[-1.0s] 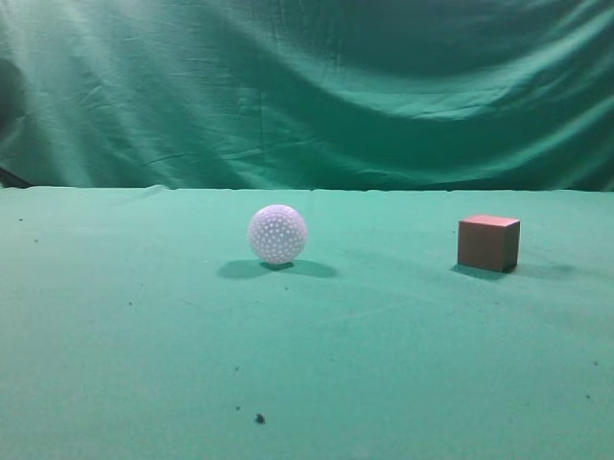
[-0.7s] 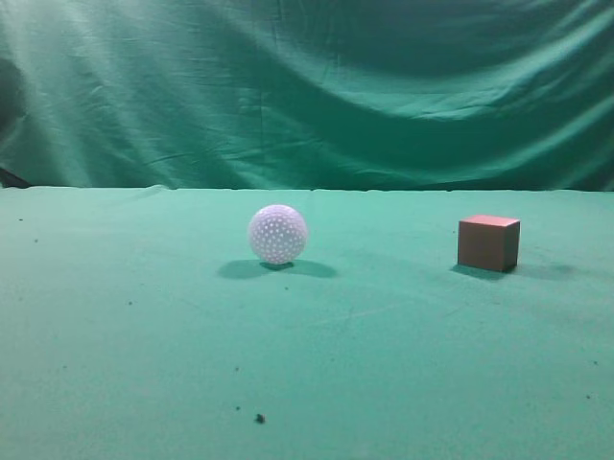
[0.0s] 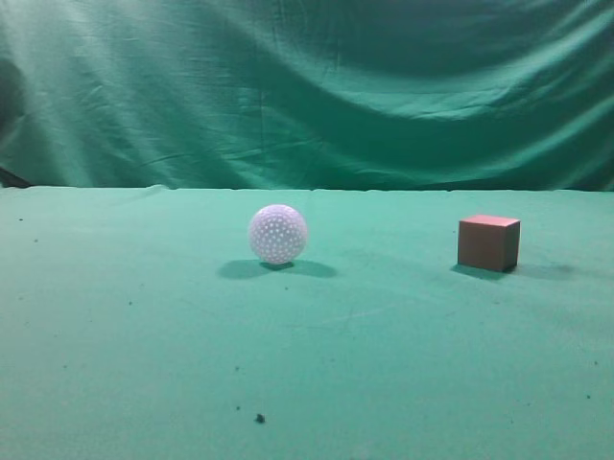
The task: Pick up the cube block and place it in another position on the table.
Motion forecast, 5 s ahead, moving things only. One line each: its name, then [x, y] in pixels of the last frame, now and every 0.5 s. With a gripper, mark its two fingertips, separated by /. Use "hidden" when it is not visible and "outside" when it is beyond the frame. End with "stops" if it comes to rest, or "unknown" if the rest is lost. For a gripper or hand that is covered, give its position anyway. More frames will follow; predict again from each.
reddish-brown cube block: [488, 242] [488, 242] [488, 242] [488, 242] [488, 242] [485, 238] [470, 216] [454, 194] [454, 206] stops
black robot gripper: outside outside outside outside [516, 161]/[585, 157] [463, 239]/[530, 229] [452, 225]/[504, 219] [441, 210]/[479, 208] [457, 145]/[475, 144] outside outside

